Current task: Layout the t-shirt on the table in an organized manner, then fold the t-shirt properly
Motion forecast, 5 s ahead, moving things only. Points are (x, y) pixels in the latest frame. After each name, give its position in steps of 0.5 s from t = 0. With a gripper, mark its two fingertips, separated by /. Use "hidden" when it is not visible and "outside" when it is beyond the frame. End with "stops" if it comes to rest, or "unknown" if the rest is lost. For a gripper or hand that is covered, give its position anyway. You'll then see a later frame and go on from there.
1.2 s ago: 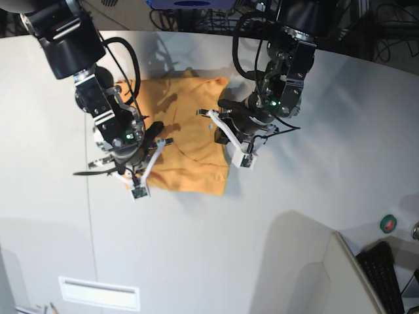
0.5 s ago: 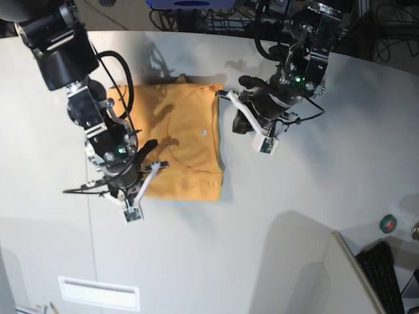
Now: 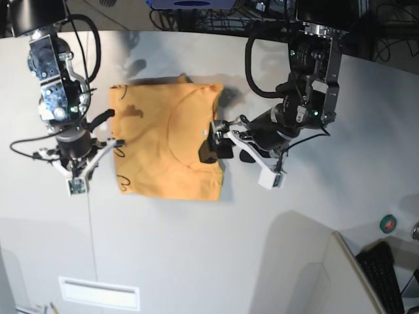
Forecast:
orange t-shirt: (168, 141) (168, 141) (169, 131) (170, 122) (165, 113) stops
robot's left gripper: (238, 159)/(202, 158) (215, 141)/(181, 142) (219, 144)/(216, 143) (201, 157)/(201, 153) (162, 147)/(163, 143) (165, 146)/(167, 140) (149, 209)/(155, 174) (237, 124)/(237, 124) outside outside outside
robot's right gripper: (89, 186)/(89, 186) (84, 168)/(84, 168) (64, 131)/(64, 131) (43, 118)/(43, 118) (45, 110)/(45, 110) (45, 111)/(45, 111) (45, 111)/(45, 111) (42, 94)/(42, 94) outside outside outside

